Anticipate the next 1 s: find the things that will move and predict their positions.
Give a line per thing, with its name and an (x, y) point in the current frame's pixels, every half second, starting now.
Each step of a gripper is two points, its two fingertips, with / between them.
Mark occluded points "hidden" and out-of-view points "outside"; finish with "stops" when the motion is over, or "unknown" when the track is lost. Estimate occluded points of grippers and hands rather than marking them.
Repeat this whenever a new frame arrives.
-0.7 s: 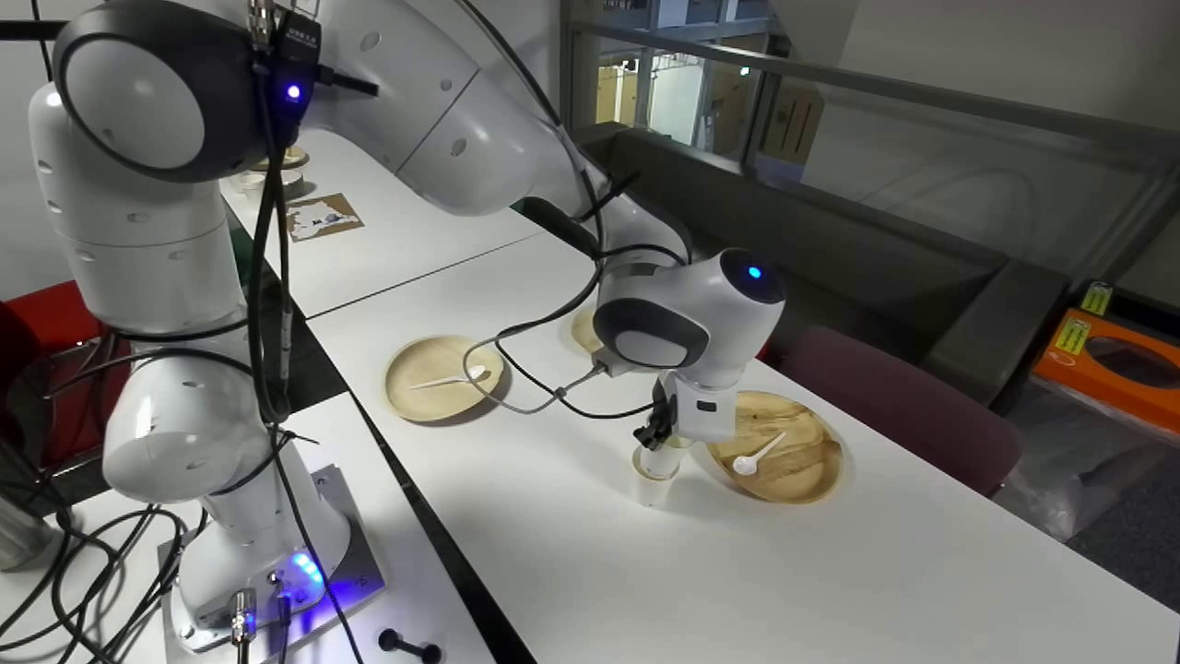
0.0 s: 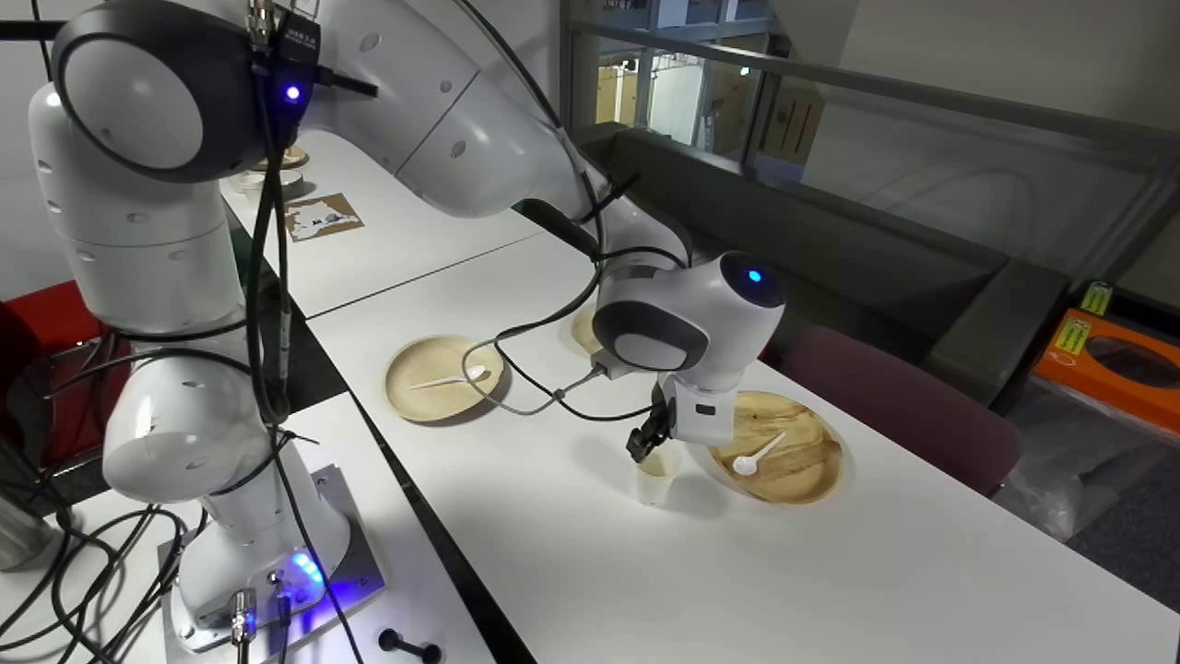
gripper: (639, 461)/(667, 438) (597, 441)/(622, 405) (584, 388)/(588, 359)

